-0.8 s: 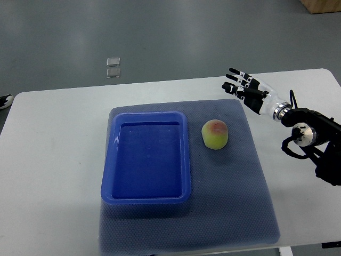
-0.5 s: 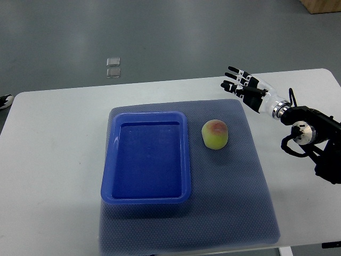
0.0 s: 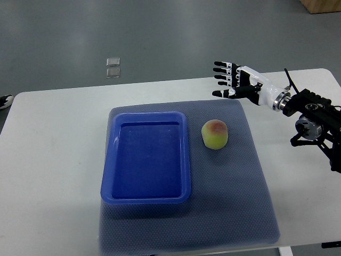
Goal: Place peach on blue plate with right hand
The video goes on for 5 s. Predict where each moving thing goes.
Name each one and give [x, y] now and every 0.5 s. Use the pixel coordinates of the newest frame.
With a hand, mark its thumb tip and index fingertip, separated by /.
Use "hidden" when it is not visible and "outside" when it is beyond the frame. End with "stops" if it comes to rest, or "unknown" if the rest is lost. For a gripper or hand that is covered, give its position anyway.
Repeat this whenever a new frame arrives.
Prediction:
yellow-red peach: [215, 134] [215, 134] [215, 134] [215, 135] [215, 135] [209, 124] [164, 118] [147, 152] [147, 155] stops
black and white robot hand: [213, 93]/[215, 63] [218, 140]/[198, 108] [224, 146]/[198, 118] [226, 150]/[199, 125] [224, 148]/[200, 126] [217, 137]/[194, 115] [175, 132]/[148, 110] [159, 163]/[129, 146] [160, 160]/[128, 138] [161, 155]/[129, 126] [168, 102]/[159, 66]

